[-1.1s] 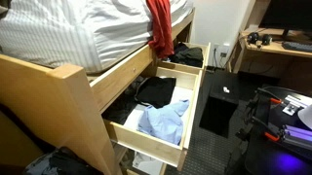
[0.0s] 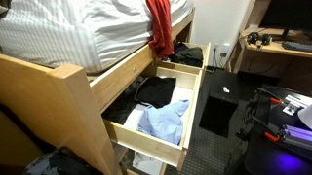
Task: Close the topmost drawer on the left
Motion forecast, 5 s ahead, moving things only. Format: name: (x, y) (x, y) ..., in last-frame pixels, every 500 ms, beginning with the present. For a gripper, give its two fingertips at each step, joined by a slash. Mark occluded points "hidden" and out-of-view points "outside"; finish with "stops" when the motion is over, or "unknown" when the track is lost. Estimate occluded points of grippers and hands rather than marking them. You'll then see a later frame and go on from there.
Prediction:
gripper: outside (242, 26)/(231, 27) (241, 28)/(229, 29) (232, 65)/(215, 71) (227, 69)/(209, 73) (233, 79)/(215, 84) (247, 92)/(230, 97) (233, 91)/(216, 92) (224, 90)/(209, 88) (222, 95)/(206, 94) (216, 104)/(202, 101)

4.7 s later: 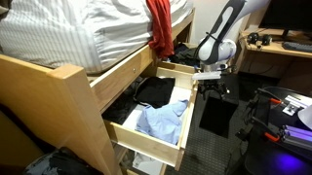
wooden drawer with blue and black clothes: (151, 112) (146, 111) (144, 111) (142, 110) (142, 110) (142, 110) (142, 110) (136, 108) (131, 107) (120, 104) (109, 100)
gripper: (220, 100)/(205, 99) (211, 101)/(198, 97) (204, 85)/(191, 77) (209, 87)/(194, 82) (213, 86)/(196, 83) (211, 93)/(195, 91) (206, 95)/(189, 93) (199, 96)/(183, 94) (191, 96)/(176, 93) (173, 95)/(160, 89) (166, 93)/(154, 86)

